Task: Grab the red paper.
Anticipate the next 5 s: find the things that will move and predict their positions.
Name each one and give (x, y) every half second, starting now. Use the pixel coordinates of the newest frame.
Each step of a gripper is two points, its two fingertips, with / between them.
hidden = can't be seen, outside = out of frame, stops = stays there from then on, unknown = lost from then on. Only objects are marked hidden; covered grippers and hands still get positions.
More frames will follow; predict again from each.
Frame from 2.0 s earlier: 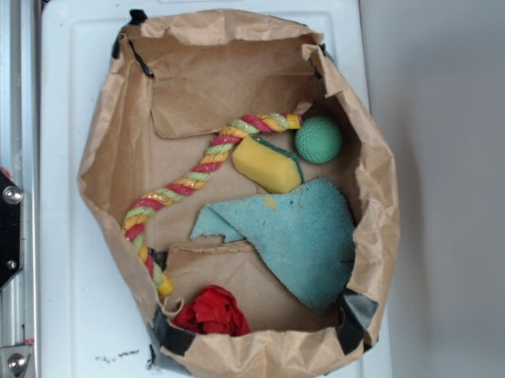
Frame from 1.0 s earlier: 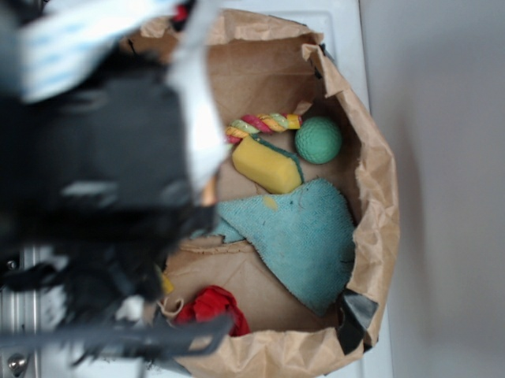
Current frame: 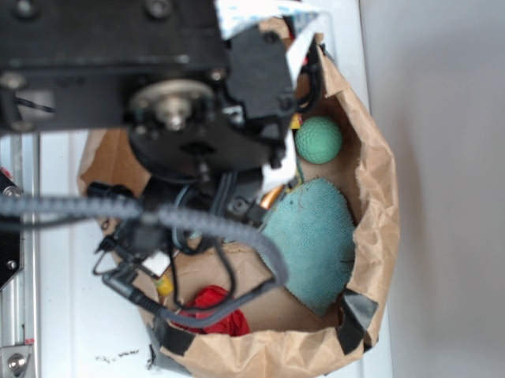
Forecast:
black robot gripper: (221, 177)/(170, 232) (217, 112)/(206, 183) (185, 102)/(213, 169) (176, 116)/(205, 178) (169, 144)/(207, 198) (171, 175)/(212, 224) (174, 205)/(217, 250) (156, 268)/(202, 310) (166, 268)/(209, 308) (169, 268)/(214, 306) (187, 266)/(239, 297)

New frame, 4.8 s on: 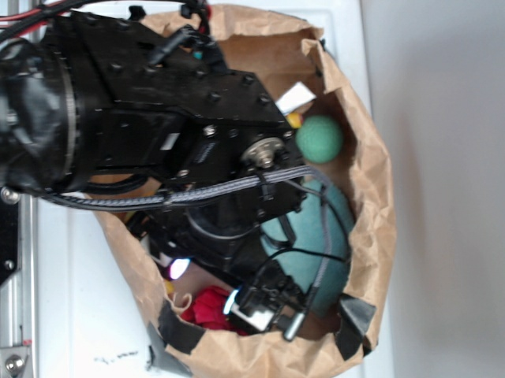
crumpled red paper: (211, 313) (211, 313) (206, 311) (184, 306) (178, 306) (176, 319) (185, 323) (196, 316) (193, 311) (186, 308) (179, 305)
black robot gripper: (180, 269)/(230, 302) (198, 262)/(253, 291) (186, 279)/(236, 307) (159, 283)/(202, 314) (151, 282)/(194, 314) (154, 298)/(193, 330) (165, 306)/(201, 336) (179, 304)/(214, 328) (176, 302)/(210, 322) (172, 299)/(201, 319) (169, 295)/(192, 315)

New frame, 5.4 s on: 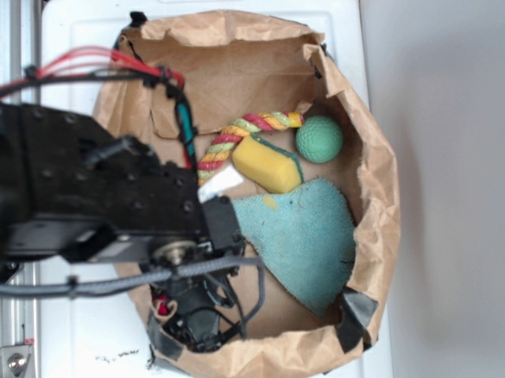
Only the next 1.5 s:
crumpled red paper: (174, 303) hidden (185, 206) (166, 204)
black robot gripper: (166, 293)/(185, 313) (195, 225)/(213, 246) (188, 200)/(204, 221) (166, 192)/(183, 215)

